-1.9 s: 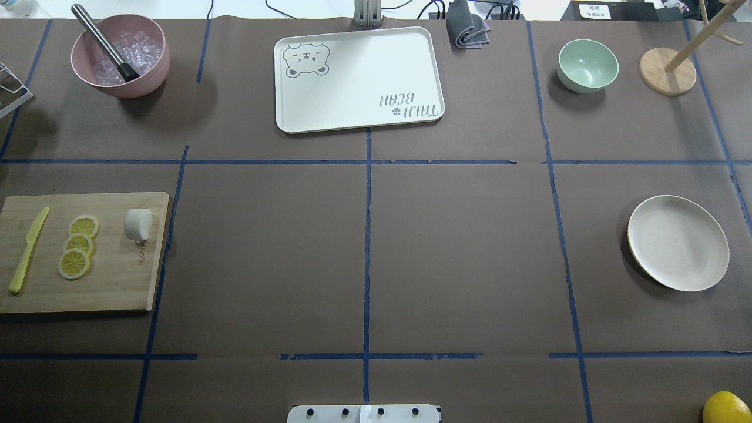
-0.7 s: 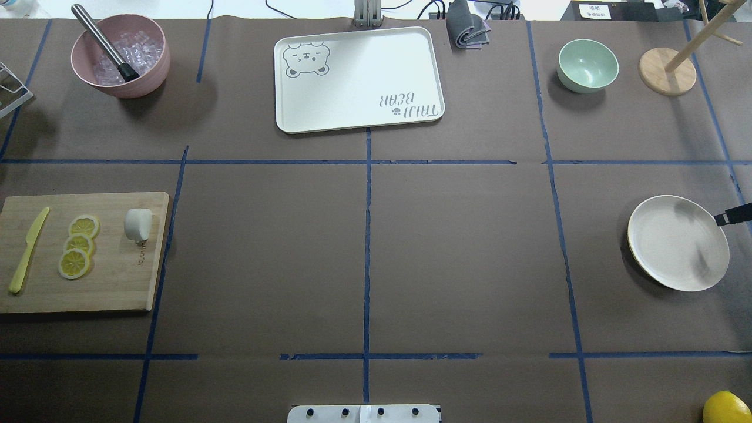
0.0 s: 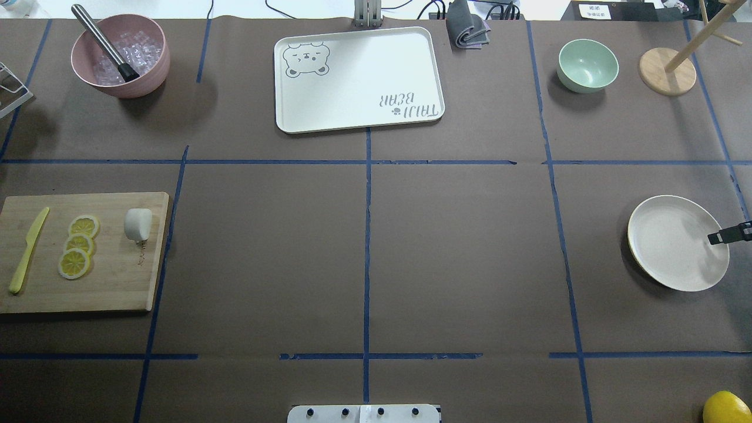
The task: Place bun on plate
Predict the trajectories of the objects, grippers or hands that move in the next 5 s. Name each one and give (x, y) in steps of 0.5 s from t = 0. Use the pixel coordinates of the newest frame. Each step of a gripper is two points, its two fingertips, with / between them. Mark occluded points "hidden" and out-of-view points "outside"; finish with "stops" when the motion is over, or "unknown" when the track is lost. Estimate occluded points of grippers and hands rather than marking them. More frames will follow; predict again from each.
round white plate: (678, 243) (664, 238) (620, 220) (495, 207) (393, 217) (367, 236) stops
robot's right gripper: (710, 240)/(729, 236) (715, 238)/(717, 237) (664, 210)/(666, 210) (533, 191)/(535, 191) (431, 218)/(433, 218) (412, 236)/(414, 236) (406, 225)/(430, 230) (474, 173)/(518, 173) (606, 135)/(650, 126) outside outside

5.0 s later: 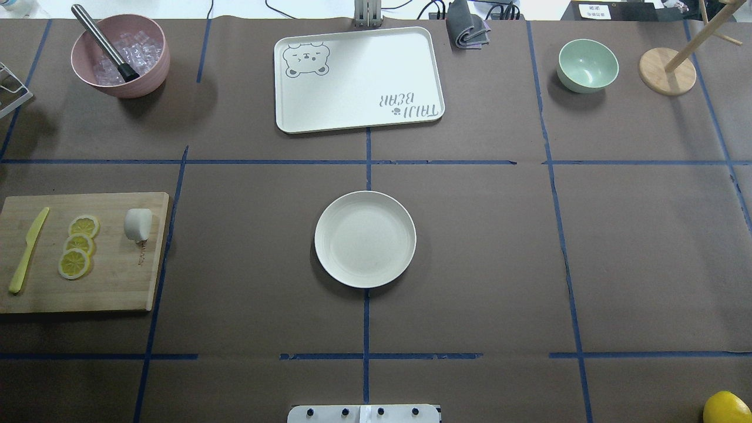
small white bun: (139, 224) (139, 224) (139, 224) (139, 224) (139, 224) (140, 224) (166, 217) (261, 213) hidden hidden (372, 253)
robot's left gripper: outside outside (48, 194)/(93, 195) (112, 216)/(155, 216) (119, 226)/(161, 227) (132, 228)/(156, 228) (159, 216)/(167, 216) (272, 217)/(281, 215) (352, 240)/(361, 238) (367, 255)/(380, 253) (351, 244)/(393, 239)

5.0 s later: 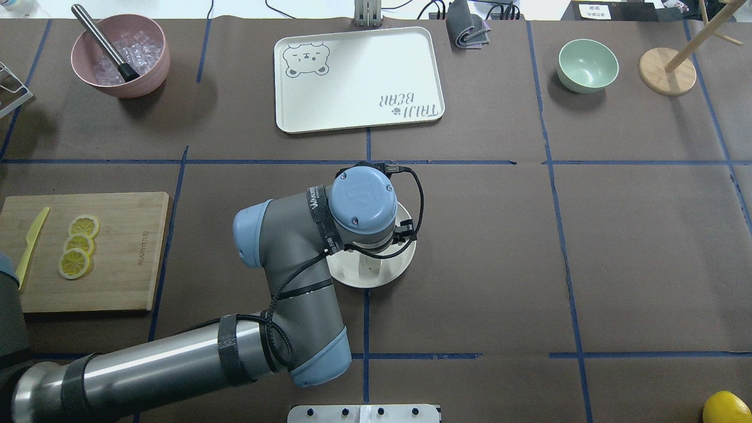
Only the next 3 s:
robot's left gripper: (352, 245)/(394, 240) (243, 203)/(290, 209) (16, 134)/(63, 152) outside outside outside outside

